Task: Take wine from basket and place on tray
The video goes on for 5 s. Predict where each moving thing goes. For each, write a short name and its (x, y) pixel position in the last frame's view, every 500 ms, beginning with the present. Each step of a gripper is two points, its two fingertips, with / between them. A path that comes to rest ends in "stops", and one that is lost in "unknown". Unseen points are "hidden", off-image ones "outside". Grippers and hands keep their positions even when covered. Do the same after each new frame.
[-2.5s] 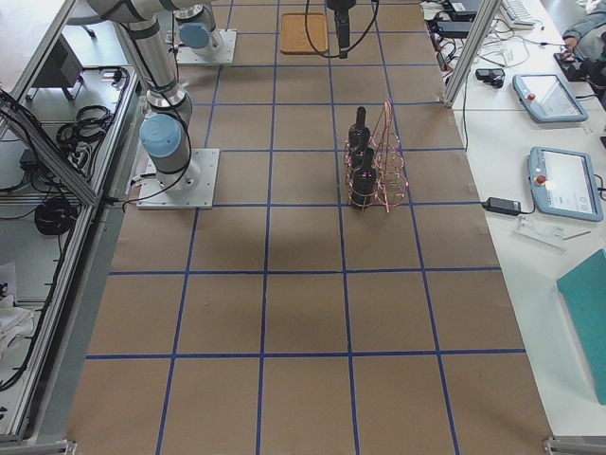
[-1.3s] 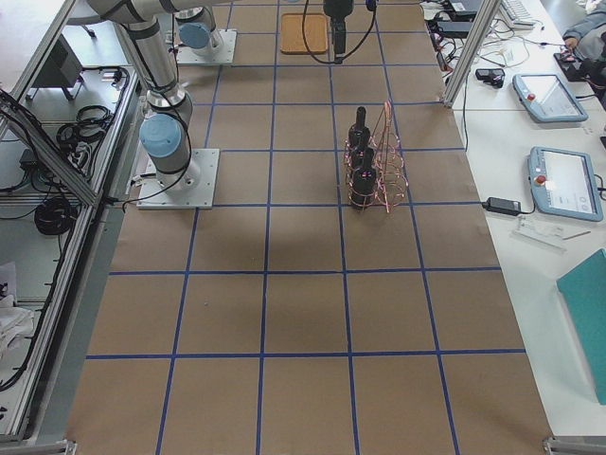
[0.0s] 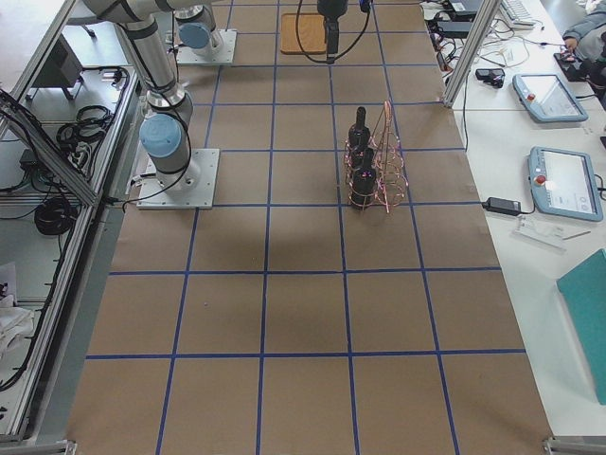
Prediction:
robot's right gripper: (328, 45)/(330, 63) (329, 45)/(331, 63) (329, 48)/(332, 66) (339, 80)/(342, 101) (350, 107)/(355, 127) (353, 122)/(358, 140) (357, 128)/(363, 145) (360, 133)/(366, 148) (360, 135)/(365, 148) (361, 137)/(365, 146) (364, 134)/(367, 141)

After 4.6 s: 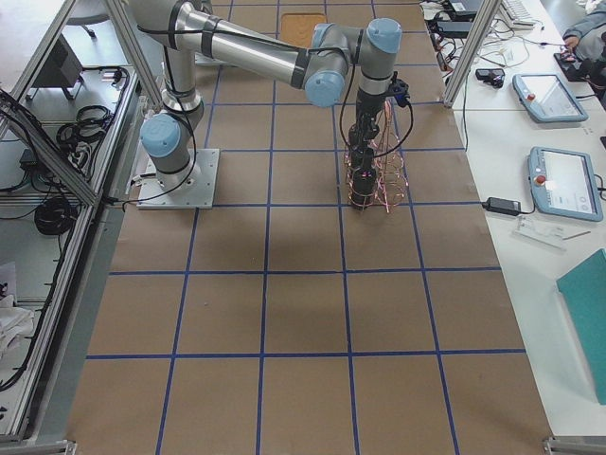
dark wine bottle: (361, 163) (359, 149) (357, 134) (348, 115) (331, 88) (314, 62) (306, 57) (303, 62) (302, 64) stops
robot's right gripper: (362, 136)/(365, 145) (365, 132)/(368, 140) (364, 112)/(367, 119) (340, 70)/(342, 77) (312, 34)/(312, 41) (306, 20)/(305, 25) (306, 30)/(304, 34) (303, 36)/(301, 41) (302, 38)/(300, 43) (303, 34)/(299, 43) (318, 14)/(315, 30)

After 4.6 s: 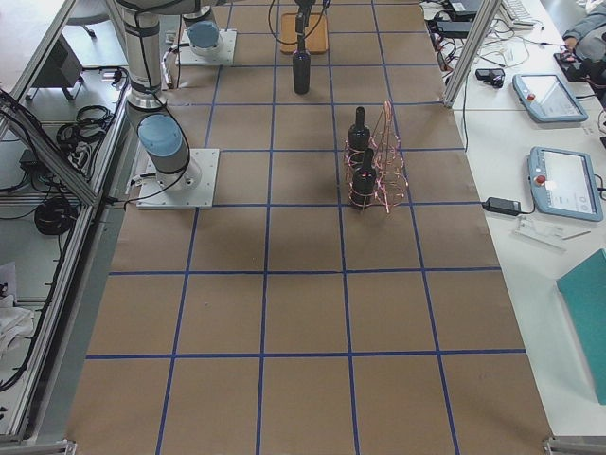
robot's left gripper: outside outside outside (302, 2)/(300, 14) (301, 15)/(299, 27) (305, 29)/(302, 41) (305, 38)/(302, 48) (304, 42)/(302, 51) stops
robot's right gripper: (306, 29)/(301, 41) (321, 13)/(318, 30) (326, 24)/(326, 42) (330, 46)/(330, 62) (327, 50)/(327, 67) stops

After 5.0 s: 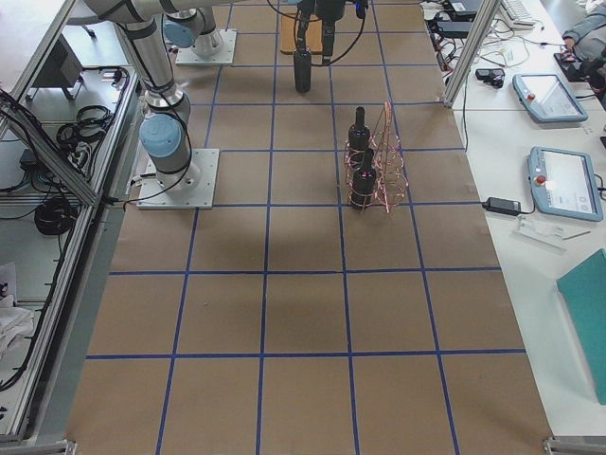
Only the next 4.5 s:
dark wine bottle: (302, 64) (311, 36) (315, 14) (308, 8) (307, 10) (305, 12) stops
robot's left gripper: (302, 42)/(301, 47) (313, 14)/(312, 19) outside outside outside outside outside outside outside outside

